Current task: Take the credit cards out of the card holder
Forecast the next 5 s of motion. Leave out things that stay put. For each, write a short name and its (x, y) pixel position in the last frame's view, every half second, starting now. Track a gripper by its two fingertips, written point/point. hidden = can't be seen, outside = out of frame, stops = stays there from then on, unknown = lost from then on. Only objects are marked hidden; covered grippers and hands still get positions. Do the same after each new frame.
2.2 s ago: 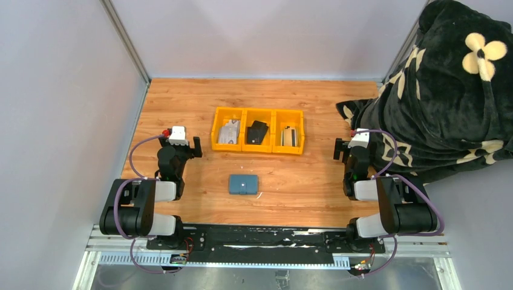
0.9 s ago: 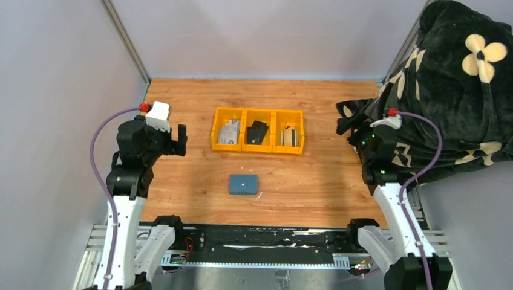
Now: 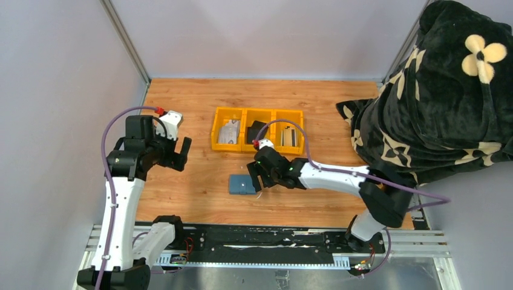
blue card holder: (244, 184) (237, 181) (236, 184) (239, 185) (235, 181) (229, 177) (228, 171) (230, 164) stops
robot's left gripper: (161, 150)/(186, 159) (177, 147)/(198, 157) (181, 151)/(201, 164) (191, 153)/(206, 171) (210, 160)/(216, 183) (220, 160)/(223, 183) (223, 167)/(224, 175) (223, 164)/(224, 169) (224, 165)/(224, 169) (223, 167)/(224, 172) (223, 162)/(224, 186)
robot's right gripper: (253, 183)/(271, 176) (242, 180)/(254, 175) (246, 179)/(246, 179) (247, 179)/(247, 179) (241, 177)/(241, 177) (232, 172)/(232, 172) (232, 169)/(232, 169) (233, 162)/(240, 149) (236, 160)/(244, 143) (235, 160)/(235, 159) (240, 159)/(239, 156)

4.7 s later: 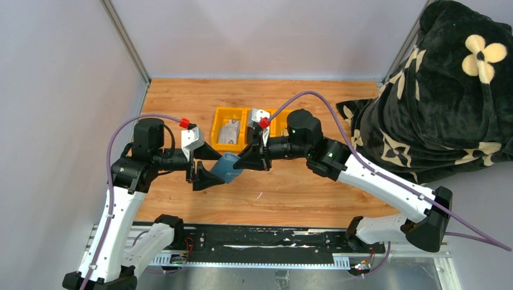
blue card holder: (228, 167) (234, 164) (233, 169) (230, 165) (231, 153) (229, 145) (227, 153) (223, 138) (215, 131) stops
robot's left gripper: (222, 158)/(225, 181) (223, 164)/(224, 187) (226, 174)/(226, 182) (224, 171)/(224, 177) (223, 159)/(225, 165) (224, 154)/(225, 159) (226, 159)/(228, 170) (222, 150)/(224, 153) (214, 143)/(217, 145) stops
robot's right gripper: (234, 163)/(234, 161) (242, 159)/(241, 155) (239, 163)/(238, 159) (233, 170)/(230, 157) (235, 153)/(241, 140) (228, 144)/(230, 137) (226, 148)/(226, 144) (222, 135)/(234, 125) (217, 134)/(230, 128) (217, 133)/(223, 130) (223, 131)/(223, 131)

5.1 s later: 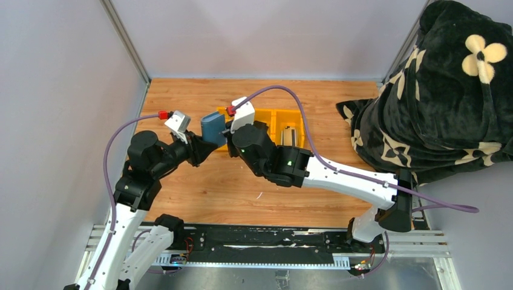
blue card holder: (214, 129) (221, 135) (227, 148) (228, 157) (228, 159) (228, 159) (228, 162) (227, 165) (225, 168) (222, 172) (219, 171)
robot's left gripper: (213, 141)/(216, 143) (218, 146)/(221, 149) (226, 159)/(227, 163) (227, 168)/(227, 172) (226, 168)/(226, 173) (226, 168)/(226, 173) (224, 158)/(227, 175) (219, 151)/(225, 179) (216, 155)/(222, 178) (215, 157)/(221, 180) (213, 157)/(218, 166)
robot's right gripper: (227, 131)/(227, 131) (245, 132)/(255, 127) (244, 150)/(250, 133) (245, 153)/(246, 143) (242, 161)/(243, 148) (242, 161)/(242, 157) (242, 155)/(242, 155) (238, 155)/(238, 155) (241, 150)/(241, 150) (233, 158)/(233, 158) (230, 158)/(230, 158)

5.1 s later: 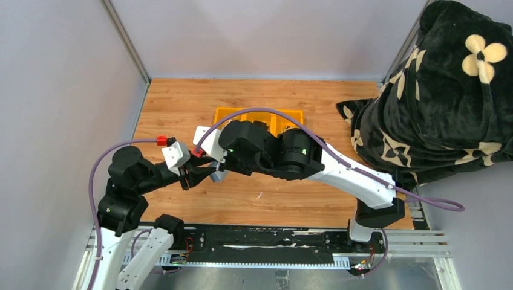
blue card holder: (219, 171) (212, 182) (204, 177) (210, 160) (212, 152) (211, 151) (210, 150) (211, 150) (214, 151) (218, 151) (220, 151)
robot's left gripper: (213, 157)/(217, 166) (208, 148)/(218, 169) (218, 170)/(218, 170) (220, 147)/(220, 147) (215, 136)/(215, 137) (214, 135)/(214, 135) (213, 134)/(213, 134) (213, 134)/(213, 135) (216, 140)/(216, 140) (205, 122)/(217, 141) (202, 128)/(212, 155)
robot's right gripper: (230, 159)/(230, 159) (225, 171)/(225, 171) (222, 181)/(224, 167) (255, 168)/(264, 145) (233, 168)/(239, 150) (226, 169)/(229, 151) (222, 165)/(224, 147) (221, 155)/(221, 138) (221, 151)/(219, 134) (225, 142)/(225, 142) (233, 135)/(233, 135)

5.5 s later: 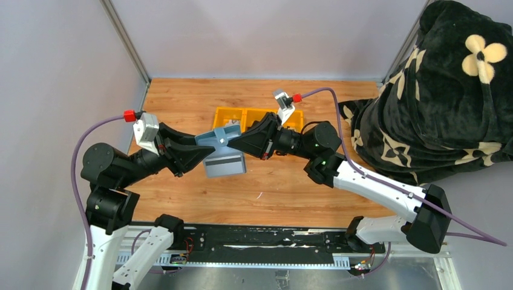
blue card holder: (221, 151) (221, 154) (226, 157) (225, 153) (223, 142) (224, 152) (226, 160) (225, 151) (226, 138) (226, 140) (227, 146)
robot's left gripper: (212, 140)/(215, 146) (214, 147)/(214, 147) (221, 150)/(221, 150) (218, 148)/(223, 170) (221, 158)/(222, 161) (220, 163)/(222, 166) (220, 171)/(221, 174) (213, 158)/(221, 177) (215, 147)/(220, 154) (215, 143)/(217, 146) (215, 144)/(217, 147)
robot's right gripper: (228, 141)/(228, 141) (231, 151)/(228, 137) (230, 167)/(227, 149) (225, 142)/(225, 142) (224, 131)/(224, 130) (224, 143)/(225, 135) (226, 152)/(226, 151) (233, 140)/(233, 140) (240, 129)/(240, 129) (240, 129)/(240, 128) (234, 141)/(238, 128)

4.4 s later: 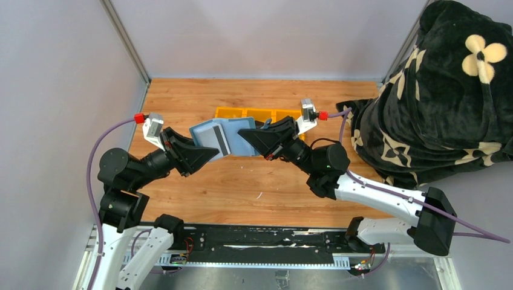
blue card holder: (225, 139) (226, 144) (228, 150) (231, 154) (231, 154) (235, 152) (233, 147) (232, 144) (233, 142) (234, 145) (234, 149)
robot's left gripper: (215, 143)/(218, 148) (214, 142)/(216, 145) (215, 150)/(217, 154) (216, 150)/(222, 161) (218, 149)/(220, 156) (220, 151)/(222, 155) (217, 146)/(220, 148) (216, 145)/(219, 147) (220, 144)/(223, 146) (224, 146)/(226, 148) (227, 149)/(227, 154)
robot's right gripper: (239, 129)/(239, 129) (240, 137)/(243, 126) (231, 137)/(231, 136) (233, 144)/(233, 144) (236, 142)/(236, 142) (240, 144)/(239, 140) (276, 111)/(279, 102) (229, 149)/(233, 142) (228, 155)/(230, 149) (230, 154)/(230, 153) (230, 157)/(230, 157)

